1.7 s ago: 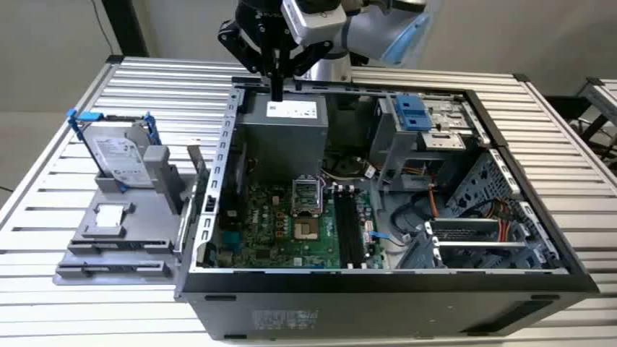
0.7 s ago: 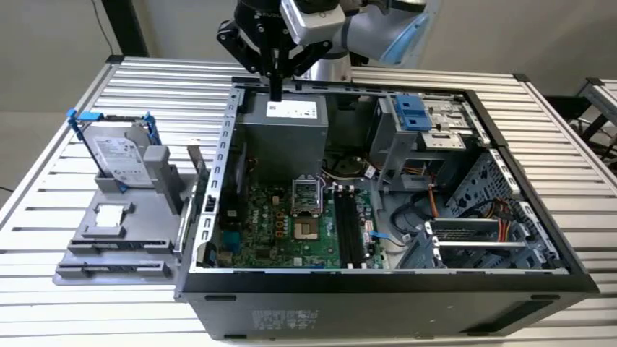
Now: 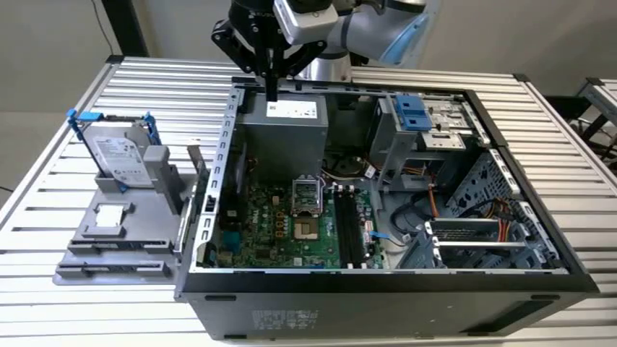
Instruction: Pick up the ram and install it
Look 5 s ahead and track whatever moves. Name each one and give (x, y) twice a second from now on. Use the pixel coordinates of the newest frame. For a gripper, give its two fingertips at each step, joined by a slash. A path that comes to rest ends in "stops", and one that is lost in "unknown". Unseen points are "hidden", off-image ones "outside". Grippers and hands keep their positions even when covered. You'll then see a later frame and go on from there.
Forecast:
gripper: (273, 97)/(273, 97) (269, 97)/(269, 97) (262, 97)/(262, 97) (255, 97)/(255, 97) (249, 97)/(249, 97) (243, 97)/(243, 97) (236, 97)/(236, 97) (230, 98)/(230, 98) (222, 98)/(222, 98) (213, 98)/(213, 98) (205, 98)/(205, 98)

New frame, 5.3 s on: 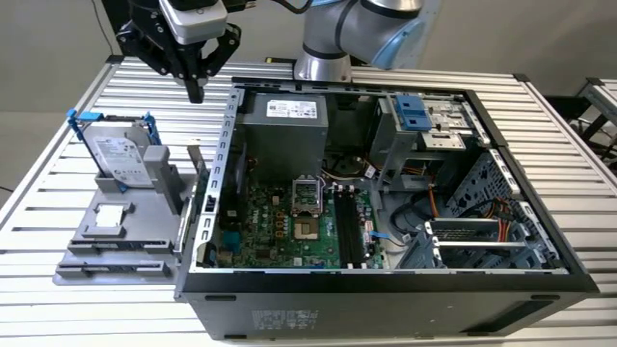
gripper: (199, 99)/(199, 99) (190, 99)/(190, 99) (181, 100)/(181, 100) (172, 101)/(172, 101) (162, 101)/(162, 101) (152, 102)/(152, 102) (142, 103)/(142, 103) (133, 103)/(133, 103) (123, 103)/(123, 103) (114, 103)/(114, 103) (105, 103)/(105, 103)

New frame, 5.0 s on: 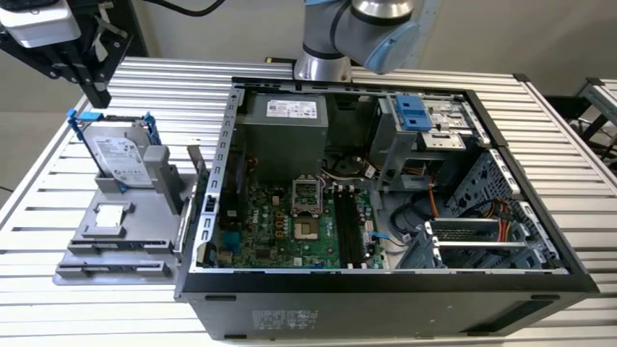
gripper: (105, 103)/(105, 103) (97, 103)/(97, 103) (93, 103)/(93, 103) (93, 103)/(93, 103) (92, 104)/(92, 104) (91, 107)/(91, 107) (88, 112)/(88, 112) (84, 118)/(84, 118) (81, 124)/(81, 124) (77, 130)/(77, 130) (71, 138)/(71, 138)

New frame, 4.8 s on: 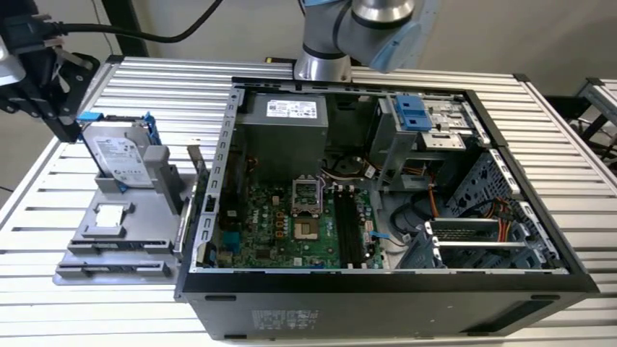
gripper: (73, 135)/(73, 135) (68, 144)/(68, 144) (63, 152)/(63, 152) (56, 161)/(56, 161) (50, 170)/(50, 170) stops

